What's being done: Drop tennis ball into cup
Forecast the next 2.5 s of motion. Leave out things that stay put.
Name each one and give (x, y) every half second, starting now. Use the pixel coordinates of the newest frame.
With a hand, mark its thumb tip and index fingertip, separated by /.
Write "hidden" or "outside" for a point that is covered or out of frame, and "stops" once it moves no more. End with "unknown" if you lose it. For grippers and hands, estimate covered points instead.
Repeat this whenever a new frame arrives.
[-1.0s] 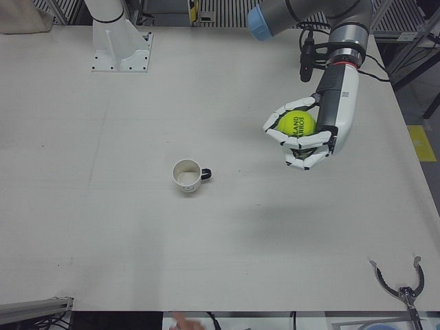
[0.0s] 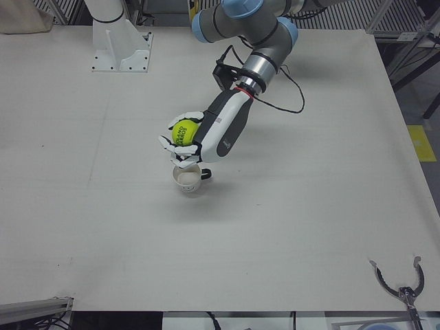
yellow tennis ball: (186, 133) (174, 137) (169, 142) (170, 149) (181, 166) (188, 176)
white robot hand: (169, 127)/(160, 138) (159, 130)/(149, 141) (155, 131)/(145, 158) (155, 131)/(146, 183) stops

